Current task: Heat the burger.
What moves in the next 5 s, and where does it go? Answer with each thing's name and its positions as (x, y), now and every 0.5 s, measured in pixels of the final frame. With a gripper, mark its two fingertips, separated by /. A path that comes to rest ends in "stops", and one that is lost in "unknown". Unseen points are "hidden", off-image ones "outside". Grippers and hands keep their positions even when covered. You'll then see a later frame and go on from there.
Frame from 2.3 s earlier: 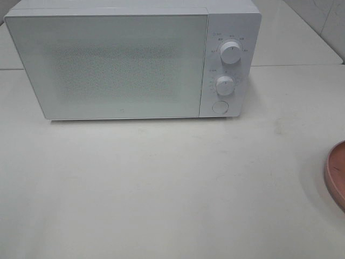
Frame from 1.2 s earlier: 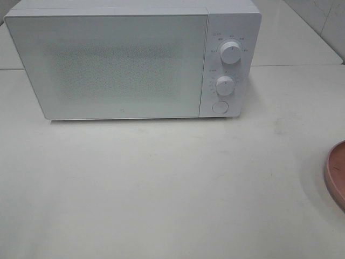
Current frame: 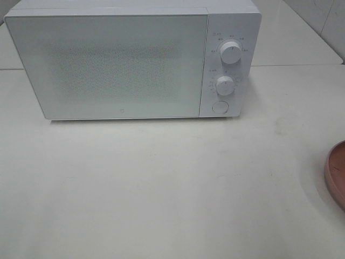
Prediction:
black robot gripper: outside outside (307, 51)/(312, 50) (296, 61)/(300, 60) (285, 71)/(289, 70) (264, 79)/(268, 78) (241, 110)/(245, 109) (239, 119)/(243, 119) (243, 122)/(246, 121) (250, 125)/(250, 123) (244, 124)/(244, 121)

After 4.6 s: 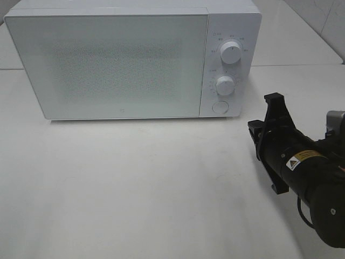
white microwave door: (114, 67) (114, 67) (114, 67) (114, 67) (114, 67) (114, 67) (114, 67) (104, 88) (80, 112) (74, 116) (73, 117)
black robot gripper: (252, 126)/(251, 123) (242, 123)/(242, 120) (233, 121)/(233, 117) (224, 118)/(223, 114) (222, 114)/(222, 111) (220, 110)/(220, 107) (219, 109)/(219, 105) (218, 108)/(218, 105) (218, 108)/(218, 105) (219, 109)/(218, 106) (220, 110)/(219, 107)

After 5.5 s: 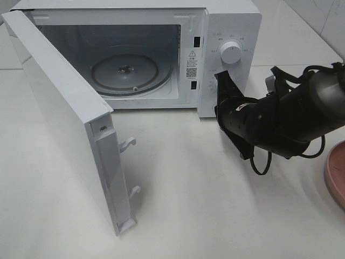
black robot gripper: (220, 112)/(219, 108) (211, 114)/(211, 111) (209, 128)/(213, 126) (236, 168)/(246, 166) (280, 186)/(299, 181) (318, 185)/(343, 177) (323, 185)/(344, 174) (318, 194)/(344, 181) (319, 202)/(344, 189) (316, 210)/(344, 196) (333, 205)/(344, 198)

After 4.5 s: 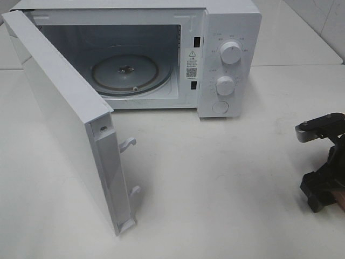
pink plate: (342, 175) (344, 176) (344, 176) hidden hidden hidden hidden (343, 135) (331, 137) (304, 140) (279, 138)
burger: hidden hidden hidden hidden hidden hidden hidden (343, 105) (325, 108) (293, 113) (261, 116)
black robot gripper: (316, 210)/(344, 196) (333, 205)/(344, 198) (339, 204)/(344, 199) (344, 194)/(344, 190) (344, 186)/(344, 182) (344, 170)/(344, 166) (344, 162)/(344, 158) (344, 162)/(344, 157) (333, 165)/(334, 159) (313, 169)/(315, 162) (293, 166)/(295, 159)

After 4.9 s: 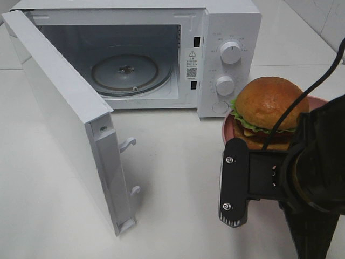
pink plate: (286, 139) (252, 133) (238, 129) (223, 125) (213, 124) (205, 125) (197, 127) (188, 111) (174, 106) (159, 105) (148, 96)
burger: (270, 116) (228, 115) (212, 113) (197, 110) (187, 111) (180, 114) (174, 117) (167, 100) (153, 95) (139, 95) (128, 85)
black robot gripper: (298, 167)/(300, 161) (274, 159)/(275, 152) (264, 154)/(266, 147) (254, 149)/(256, 142) (249, 148)/(251, 141) (248, 149)/(250, 142) (247, 150)/(249, 144) (237, 132)/(240, 125) (222, 124)/(224, 118) (205, 120)/(208, 113) (190, 107)/(192, 101)

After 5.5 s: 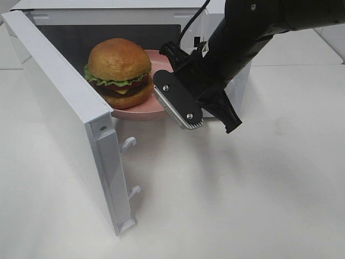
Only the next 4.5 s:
pink plate: (137, 85) (128, 80) (124, 77) (123, 74) (123, 73) (123, 71) stops
burger: (119, 73) (110, 70) (107, 66) (106, 64) (108, 64) (107, 62) (106, 60) stops
black robot gripper: (174, 93)/(176, 87) (163, 87)/(165, 82) (156, 85)/(158, 79) (152, 83)/(154, 77) (148, 83)/(150, 78) (147, 84)/(148, 78) (146, 86)/(146, 79) (145, 89)/(144, 78) (155, 102)/(150, 70) (166, 110)/(159, 65)

